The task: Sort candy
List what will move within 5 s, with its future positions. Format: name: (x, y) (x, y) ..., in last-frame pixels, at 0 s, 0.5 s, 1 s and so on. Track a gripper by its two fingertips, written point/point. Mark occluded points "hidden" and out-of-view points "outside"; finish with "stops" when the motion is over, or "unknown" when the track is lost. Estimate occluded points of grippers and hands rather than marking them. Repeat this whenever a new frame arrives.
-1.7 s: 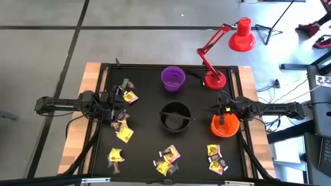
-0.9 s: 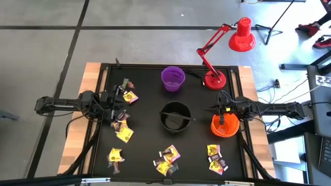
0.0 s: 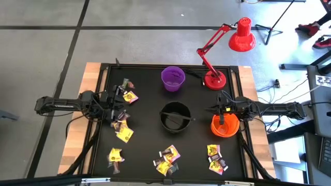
right gripper: (205, 108)/(205, 110) (205, 108)/(205, 110) (205, 108)/(205, 110) (206, 107)/(206, 109) (210, 100)/(210, 101) (216, 88)/(215, 89) (216, 84)/(215, 85) (215, 85)/(214, 86) (208, 96)/(208, 97) (196, 110)/(196, 111) (186, 118)/(186, 120)

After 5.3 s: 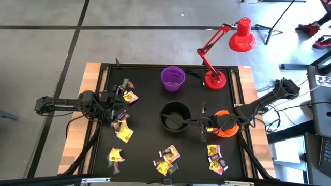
yellow and pink candy packet: (214, 151) (214, 151) (214, 151) (214, 151) (214, 151) (214, 151) (214, 149) (213, 150) (209, 149) (193, 136) (176, 123)
brown wrapped candy bar: (215, 158) (215, 158) (215, 158) (215, 158) hidden hidden hidden hidden hidden hidden (177, 128)
right gripper: (182, 121)/(182, 122) (179, 128)/(179, 130) (190, 134)/(191, 139) (201, 140)/(203, 148) (206, 143)/(208, 153) (209, 145)/(211, 157) (213, 147)/(213, 158) (213, 150)/(213, 153) (209, 149)/(209, 152) (192, 137)/(193, 140) (176, 125)/(176, 128)

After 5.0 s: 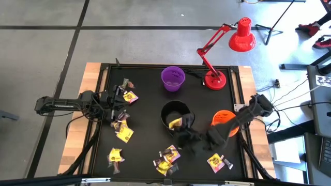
yellow and pink candy packet: (176, 123) (194, 148) hidden hidden hidden hidden hidden (202, 147) stops
brown wrapped candy bar: (177, 128) hidden hidden hidden hidden (202, 143) (196, 140) (187, 131) hidden hidden (177, 108)
right gripper: (176, 125)/(176, 128) (193, 147)/(194, 150) (201, 146)/(202, 148) (201, 143)/(202, 147) (202, 143)/(203, 146) (201, 142)/(202, 145) (195, 139)/(196, 142) (183, 125)/(183, 128) (173, 105)/(173, 108) (175, 106)/(175, 108) (176, 106)/(177, 109)

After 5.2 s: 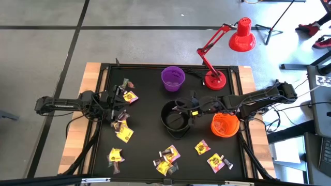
brown wrapped candy bar: (177, 108) (178, 109) (178, 109) (178, 109) (178, 109) (178, 109) (178, 109) (175, 111) (173, 113) (172, 115) (173, 116)
right gripper: (177, 106)/(177, 109) (178, 107)/(178, 110) (178, 107)/(178, 110) (178, 107)/(178, 110) (178, 107)/(178, 110) (178, 107)/(178, 110) (178, 107)/(178, 110) (179, 105)/(178, 112) (179, 103)/(177, 114) (181, 104)/(179, 117) (189, 112)/(193, 124)

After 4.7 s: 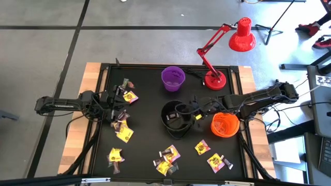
yellow and pink candy packet: (202, 147) (202, 147) (202, 147) (202, 147) (202, 147) (202, 147) (202, 147) (201, 147) (198, 145) (196, 146) (191, 136)
right gripper: (182, 105)/(180, 119) (194, 117)/(199, 129) (201, 130)/(209, 142) (204, 136)/(212, 148) (201, 141)/(208, 152) (200, 143)/(206, 152) (201, 144)/(205, 151) (202, 146)/(203, 148) (199, 143)/(200, 145) (197, 144)/(198, 146) (193, 135)/(194, 137)

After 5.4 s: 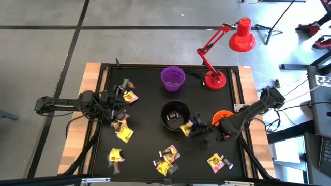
yellow and pink candy packet: (187, 128) (178, 113) (176, 91) (178, 73) (177, 71) (178, 70) (175, 77) (173, 83) stops
right gripper: (190, 127)/(191, 129) (181, 113)/(181, 115) (178, 90)/(178, 92) (180, 73)/(179, 75) (179, 70)/(178, 74) (183, 66)/(179, 76) (185, 66)/(181, 78) (188, 67)/(183, 80) (192, 79)/(190, 92) (195, 91)/(198, 105) (197, 104)/(202, 117)

